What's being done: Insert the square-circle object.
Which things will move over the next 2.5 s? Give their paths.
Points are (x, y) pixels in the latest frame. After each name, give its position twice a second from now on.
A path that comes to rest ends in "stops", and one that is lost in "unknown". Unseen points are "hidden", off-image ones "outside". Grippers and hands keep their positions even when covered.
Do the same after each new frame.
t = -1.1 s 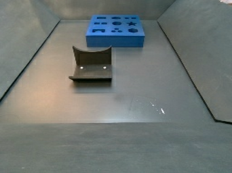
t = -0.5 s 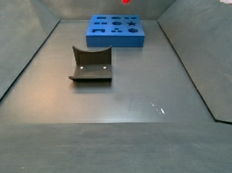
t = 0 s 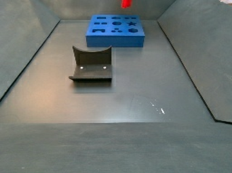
red square-circle peg: (127, 3) (130, 3) (133, 4) (136, 5) (136, 5) (132, 8)

